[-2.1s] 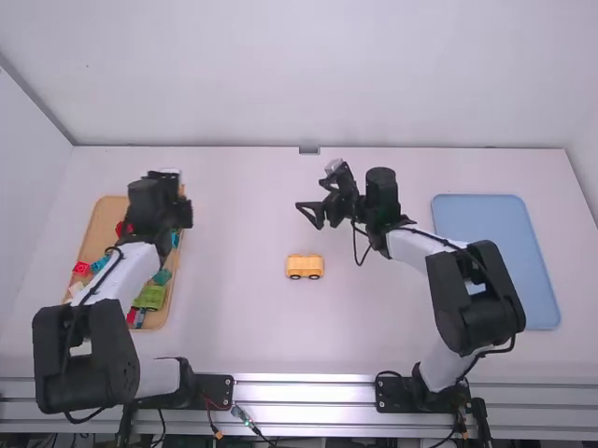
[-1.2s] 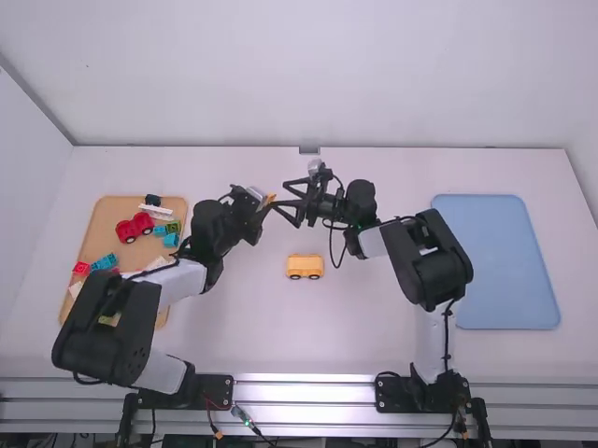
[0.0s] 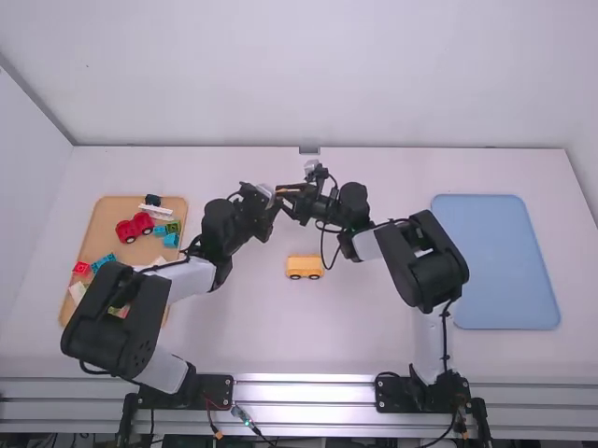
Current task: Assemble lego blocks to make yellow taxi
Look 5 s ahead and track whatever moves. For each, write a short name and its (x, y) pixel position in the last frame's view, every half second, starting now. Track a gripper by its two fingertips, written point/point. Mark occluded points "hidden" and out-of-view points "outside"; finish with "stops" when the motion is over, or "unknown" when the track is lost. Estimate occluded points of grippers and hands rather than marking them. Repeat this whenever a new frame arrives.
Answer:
yellow lego brick: (284, 194) (286, 202) (294, 197) (290, 203) (287, 204) (284, 204) (283, 204) (276, 221) (266, 251) (264, 272) (264, 270)
robot's left gripper: (273, 197)/(282, 203) (266, 198)/(290, 219) (275, 189)/(280, 217) (284, 198)/(285, 219) (287, 201)/(288, 220) (287, 205)/(288, 216) (287, 207)/(287, 214) (276, 223)/(278, 230) (263, 246)/(263, 254) (260, 269)/(259, 277) (261, 253)/(259, 287)
robot's right gripper: (272, 194)/(276, 189) (282, 197)/(285, 190) (290, 199)/(287, 190) (285, 204)/(283, 196) (283, 204)/(280, 196) (280, 206)/(277, 197) (280, 206)/(277, 196) (293, 209)/(286, 179) (318, 196)/(333, 190) (325, 207)/(355, 199) (328, 203)/(359, 193)

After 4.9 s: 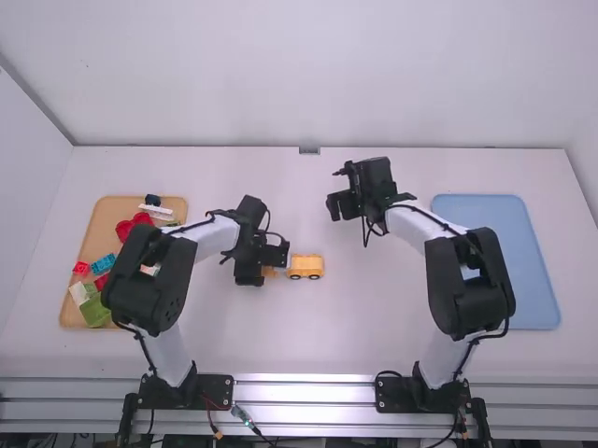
yellow lego brick: (264, 271) (263, 270) (263, 270) (263, 270) (263, 270) (263, 270) (263, 266) (263, 261) (263, 257) (265, 254) (266, 252)
robot's left gripper: (261, 258)/(259, 284) (262, 257)/(256, 290) (244, 240)/(245, 273) (257, 252)/(258, 287) (258, 253)/(264, 285) (261, 263)/(262, 280) (263, 267)/(264, 279) (262, 259)/(264, 268) (263, 252)/(265, 262) stops
robot's right gripper: (327, 203)/(359, 193) (329, 203)/(360, 193) (329, 200)/(360, 188) (333, 203)/(364, 189) (331, 204)/(360, 190) (331, 205)/(360, 191) (331, 207)/(360, 193) (326, 216)/(348, 190) (321, 263)/(333, 231) (310, 277)/(313, 244) (302, 279)/(304, 252)

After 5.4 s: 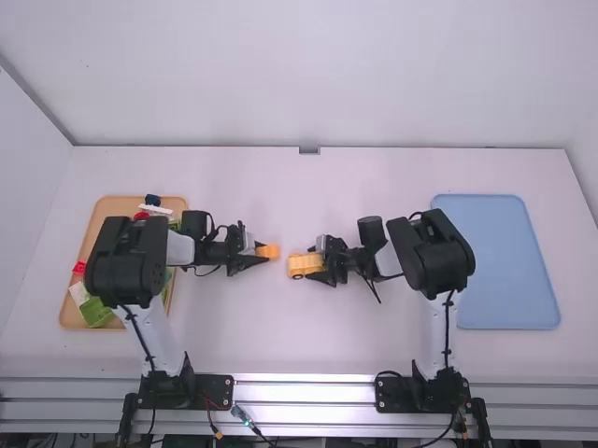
yellow lego brick: (267, 251) (279, 248) (283, 251) (284, 253) (290, 258) (298, 259) (303, 260) stops
robot's left gripper: (267, 248)/(269, 258) (279, 245)/(280, 255) (284, 249)/(285, 259) (284, 250)/(285, 260) (287, 252)/(287, 262) (298, 256)/(298, 266) stops

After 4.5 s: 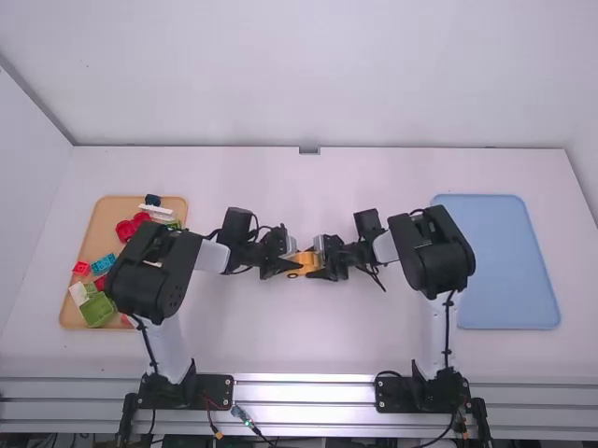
yellow lego brick: (304, 259) (304, 258) (305, 257) (305, 257) (304, 256) (304, 256) (303, 255) (303, 254) (302, 252) (358, 203) (485, 202)
yellow lego car base with wheels: (302, 266) (302, 265) (303, 264) (303, 264) (302, 264) (301, 263) (301, 263) (301, 261) (302, 259) (357, 210) (481, 205)
robot's left gripper: (301, 256)/(302, 266) (300, 256)/(301, 265) (302, 255)/(303, 265) (301, 254)/(302, 264) (301, 253)/(302, 263) (300, 253)/(301, 264) (297, 250)/(299, 264) (291, 227)/(300, 261) (246, 203)/(263, 237) (224, 190)/(246, 222) (216, 184)/(242, 213)
robot's right gripper: (306, 274)/(305, 255) (306, 273)/(305, 254) (307, 272)/(306, 253) (307, 272)/(306, 253) (307, 272)/(306, 253) (306, 273)/(305, 254) (306, 272)/(305, 254) (306, 273)/(305, 254) (307, 268)/(307, 250) (363, 219)/(374, 204) (475, 217)/(496, 215)

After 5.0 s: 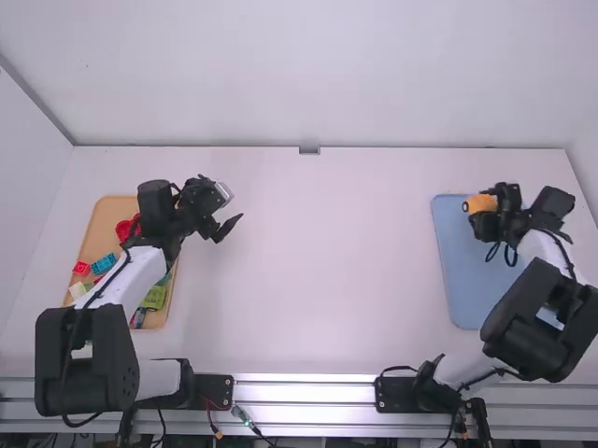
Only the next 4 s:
yellow lego brick: (485, 202) (485, 220) (486, 233) (489, 238) hidden hidden hidden (489, 237) (489, 237)
yellow lego car base with wheels: (481, 205) (481, 223) (481, 236) (481, 239) hidden hidden hidden (481, 238) (481, 238)
robot's left gripper: (216, 184)/(242, 213) (201, 185)/(233, 204) (206, 188)/(241, 205) (213, 164)/(253, 186) (182, 176)/(221, 189) (177, 218)/(202, 220) (190, 254)/(199, 254) (195, 259)/(195, 259) (192, 256)/(192, 256)
robot's right gripper: (475, 217)/(496, 215) (473, 238)/(498, 242) (464, 229)/(505, 234) (426, 194)/(471, 187) (425, 178)/(468, 168) (432, 178)/(462, 177) (444, 201)/(457, 201) (439, 237)/(439, 237) (432, 253)/(432, 253)

